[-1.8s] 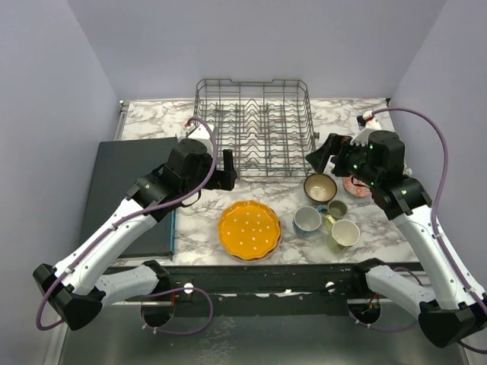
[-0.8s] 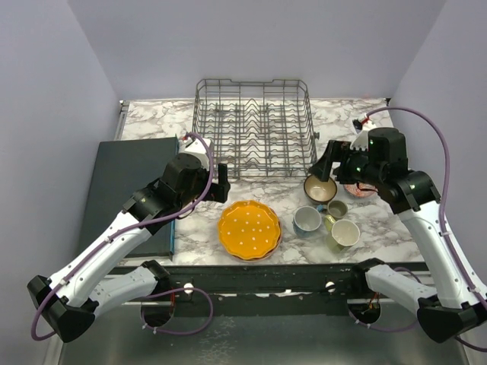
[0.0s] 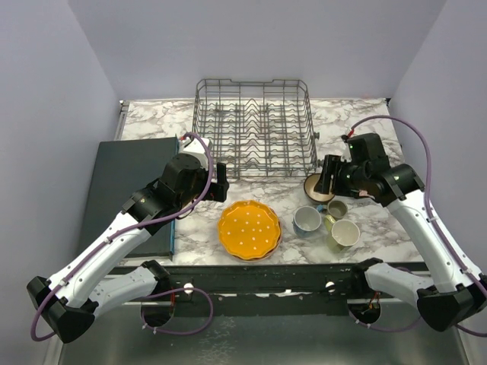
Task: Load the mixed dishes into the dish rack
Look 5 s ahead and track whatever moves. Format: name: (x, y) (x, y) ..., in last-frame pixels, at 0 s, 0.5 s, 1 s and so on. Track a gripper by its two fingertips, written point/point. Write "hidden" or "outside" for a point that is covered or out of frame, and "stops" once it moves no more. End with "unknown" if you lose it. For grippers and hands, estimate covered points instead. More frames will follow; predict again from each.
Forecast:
blue floral mug: (307, 221) (307, 221) (307, 221) (307, 221) (307, 221) (306, 221) (305, 220) (306, 217) (305, 206) (294, 195) (282, 187)
robot's left gripper: (200, 179)/(227, 184) (200, 179)/(227, 184) (200, 179)/(226, 184) (200, 179)/(226, 184) (200, 180)/(226, 185) (200, 180)/(226, 185) (201, 180)/(226, 185) (201, 180)/(226, 185) (202, 180)/(229, 185) (218, 186)/(243, 189) (231, 180)/(250, 179)
robot's right gripper: (315, 189)/(332, 191) (309, 204)/(325, 205) (309, 210)/(323, 210) (314, 216)/(325, 216) (313, 218)/(323, 219) (314, 221)/(321, 221) (318, 220)/(318, 220) (319, 218)/(319, 218) (320, 206)/(320, 206) (311, 195)/(311, 195) (299, 187)/(299, 187)

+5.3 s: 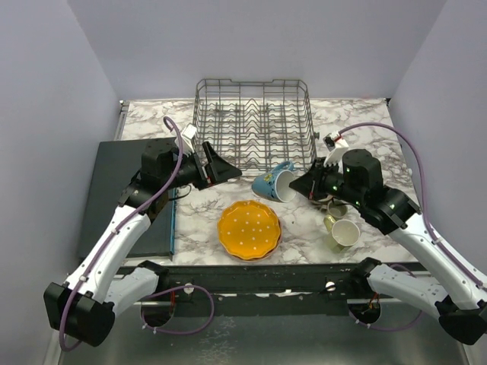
blue floral mug: (274, 184) (268, 170) (263, 165) (254, 167) (244, 170) (234, 168) (229, 169) stops
robot's left gripper: (227, 177)/(241, 171) (223, 175)/(227, 166) (223, 173)/(223, 164) (224, 171)/(222, 161) (223, 173)/(220, 164) stops
robot's right gripper: (291, 183)/(291, 183) (287, 170)/(287, 170) (281, 163)/(281, 163) (276, 161)/(276, 161) (258, 166)/(258, 166) (248, 165)/(248, 165) (243, 165)/(243, 165) (240, 166)/(240, 166) (238, 165)/(238, 165) (238, 164)/(238, 164) (242, 165)/(243, 163)

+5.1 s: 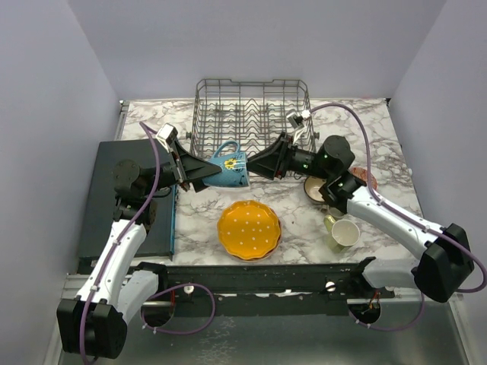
blue floral mug: (225, 169) (227, 166) (226, 159) (223, 148) (212, 138) (211, 139) (212, 145) (212, 146) (214, 143) (215, 133) (209, 126)
robot's left gripper: (223, 174)/(220, 166) (224, 173)/(222, 163) (224, 166)/(226, 156) (212, 155)/(223, 146) (194, 141)/(211, 132) (202, 138)/(222, 133) (199, 140)/(220, 139) (199, 146)/(219, 146) (202, 139)/(222, 139) (202, 131)/(221, 130) (196, 123)/(215, 121)
robot's right gripper: (243, 166)/(244, 162) (257, 166)/(262, 160) (274, 168)/(281, 163) (281, 171)/(289, 167) (283, 173)/(292, 168) (282, 176)/(291, 171) (282, 181)/(291, 177) (281, 186)/(291, 182) (281, 187)/(290, 183) (280, 188)/(288, 184) (276, 191)/(284, 187)

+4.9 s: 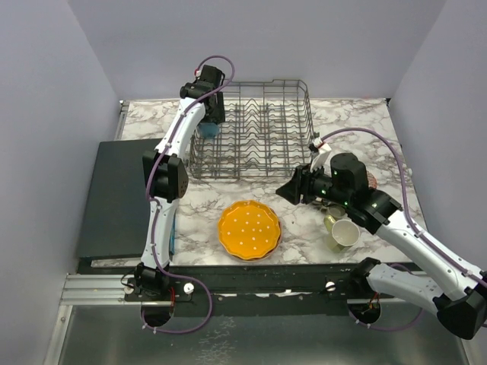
blue floral mug: (208, 126) (211, 123) (211, 120) (213, 120) (213, 118) stops
robot's left gripper: (196, 124)/(215, 122) (198, 123)/(217, 122) (196, 117)/(214, 115) (198, 118)/(216, 116) (199, 117)/(217, 115) (199, 115)/(217, 113) (200, 116)/(218, 114) (200, 116)/(217, 114) (200, 116)/(217, 114) (199, 115)/(218, 113) (199, 110)/(220, 108)
robot's right gripper: (276, 191)/(285, 187) (271, 191)/(280, 188) (267, 191)/(276, 187) (266, 190)/(275, 187) (265, 190)/(273, 186) (264, 191)/(273, 187) (263, 191)/(271, 188) stops

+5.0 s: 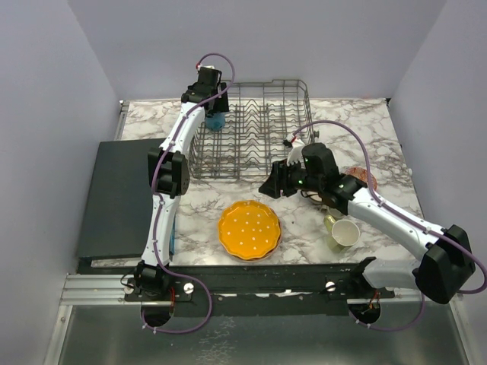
robot's left gripper: (199, 110)/(220, 108) (199, 110)/(222, 108) (204, 104)/(229, 104) (214, 116)/(240, 117) (229, 141)/(256, 144) (231, 172)/(256, 175) (230, 190)/(254, 195) (228, 197)/(251, 202) (226, 195)/(249, 200) stops
robot's right gripper: (259, 190)/(269, 186) (259, 188)/(270, 183) (265, 186)/(277, 180) (281, 186)/(295, 182) (299, 198)/(318, 197) (314, 208)/(334, 209) (320, 219)/(341, 222) (321, 232)/(341, 234) (320, 234)/(337, 235) (322, 235)/(333, 236) (328, 236)/(329, 236)

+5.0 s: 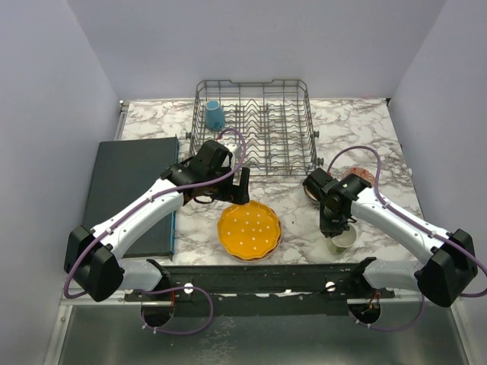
yellow-green mug: (340, 237) (334, 232) (323, 221) (305, 204) (286, 187) (269, 179) (260, 174) (253, 177) (250, 178) (243, 179) (240, 179)
robot's left gripper: (225, 194)/(248, 200) (223, 194)/(248, 200) (223, 193)/(247, 199) (225, 188)/(249, 195) (227, 187)/(249, 190) (227, 185)/(243, 184) (226, 180)/(238, 181) (230, 180)/(238, 179) (233, 180)/(238, 180) stops
robot's right gripper: (328, 236)/(329, 236) (325, 229)/(326, 229) (317, 221)/(317, 221) (302, 204)/(303, 204) (288, 190)/(289, 190) (271, 182)/(271, 182) (270, 174)/(270, 174) (267, 180)/(267, 180) (264, 178)/(264, 178) (254, 180)/(253, 180) (252, 179)/(252, 179)

